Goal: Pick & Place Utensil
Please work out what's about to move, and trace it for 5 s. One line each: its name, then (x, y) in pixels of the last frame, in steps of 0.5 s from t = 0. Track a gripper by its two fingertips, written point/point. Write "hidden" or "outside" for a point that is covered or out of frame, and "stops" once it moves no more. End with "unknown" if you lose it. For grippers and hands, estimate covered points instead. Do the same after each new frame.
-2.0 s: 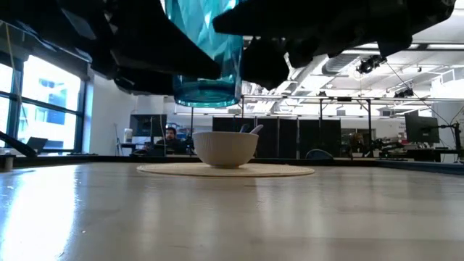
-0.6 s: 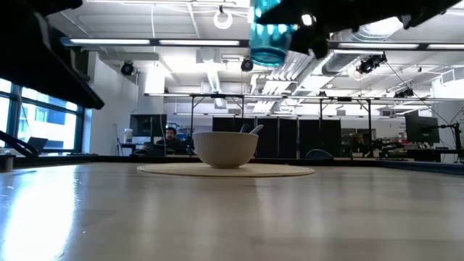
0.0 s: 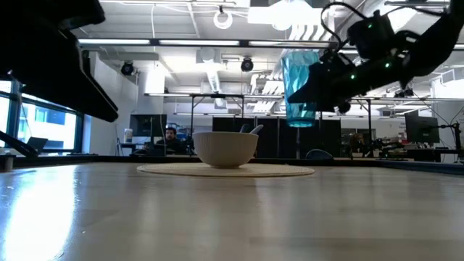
blue translucent cup: (301, 88) (287, 114) (279, 130) stops
robot's left gripper: (117, 109)/(116, 116) (125, 112)/(127, 122) (125, 113)/(127, 123) (125, 113)/(127, 123) (125, 114)/(127, 123) (124, 115)/(126, 124) (117, 102)/(118, 109) (106, 97)/(102, 108) (89, 114)/(73, 122) (61, 128)/(27, 133) (61, 128)/(27, 133)
robot's right gripper: (289, 100)/(300, 106) (277, 124)/(288, 127) (270, 141)/(282, 142) (271, 145)/(284, 145) (284, 150)/(297, 147) (289, 150)/(305, 146) (305, 149)/(321, 148) (361, 130)/(372, 138) outside outside outside

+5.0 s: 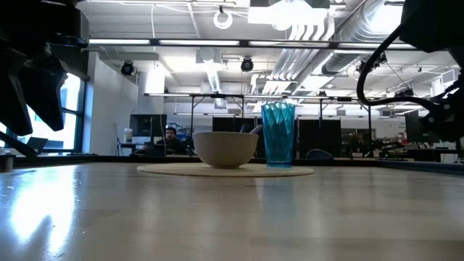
yellow straw: hidden hidden (434, 109) (347, 57) (311, 42) (282, 78) (281, 96) (280, 109) stops
robot's left gripper: (61, 128)/(27, 133) (61, 128)/(28, 133) (62, 128)/(29, 131) (69, 126)/(36, 120) (70, 125)/(38, 117) (70, 125)/(38, 117) (70, 125)/(38, 117) (70, 125)/(37, 117) (69, 126)/(36, 117) (105, 113)/(80, 113) (161, 91)/(163, 91)
robot's right gripper: outside outside (400, 100)/(400, 100) (328, 5)/(328, 5) outside (290, 24)/(290, 24) (275, 49)/(278, 50) (301, 24)/(310, 30) (327, 25)/(328, 37) (325, 57)/(325, 72) outside

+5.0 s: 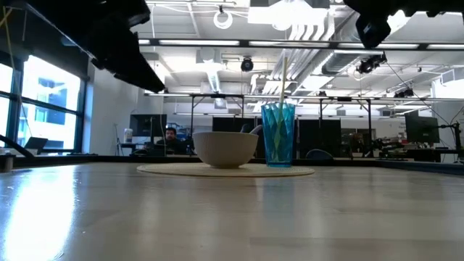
robot's left gripper: (161, 91)/(163, 91) (146, 66)/(151, 54) (125, 51)/(128, 32) (117, 60)/(118, 43) (119, 80)/(117, 67) (119, 77)/(118, 68) (123, 74)/(121, 65) (124, 77)/(121, 70) (124, 76)/(121, 68) (124, 75)/(122, 67) (124, 79)/(117, 67)
robot's right gripper: outside outside outside outside outside/(378, 15) (355, 64)/(349, 73) (358, 71)/(351, 80) stops

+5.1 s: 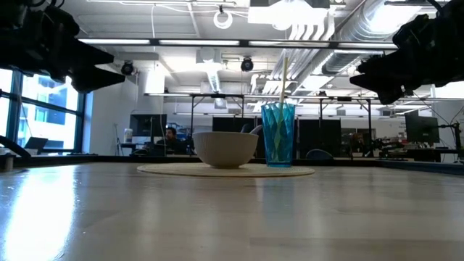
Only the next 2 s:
robot's left gripper: (124, 79)/(114, 64) (117, 75)/(87, 50) stops

